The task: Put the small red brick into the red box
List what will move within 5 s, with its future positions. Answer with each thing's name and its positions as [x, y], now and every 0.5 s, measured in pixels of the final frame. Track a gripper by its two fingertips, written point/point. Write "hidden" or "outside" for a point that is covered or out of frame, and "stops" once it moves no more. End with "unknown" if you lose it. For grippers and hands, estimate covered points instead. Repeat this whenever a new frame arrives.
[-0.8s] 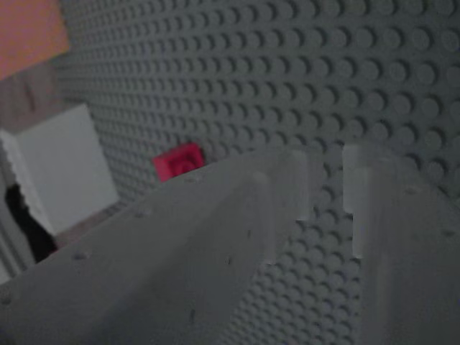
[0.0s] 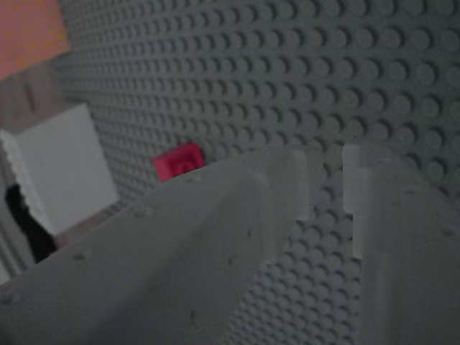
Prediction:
small red brick: [191, 188] [211, 167] [232, 145] [255, 141] [283, 162] [298, 171] [302, 171] [307, 171] [305, 172] [304, 172] hidden
white robot gripper: [318, 180]/[345, 177] [266, 177]/[345, 177] [215, 174]/[345, 177] [198, 173]/[345, 177] [232, 175]/[345, 177] [251, 176]/[345, 177] [259, 177]/[345, 177] [267, 178]/[346, 177] [266, 178]/[345, 177] [276, 178]/[345, 177] [306, 179]/[344, 177]

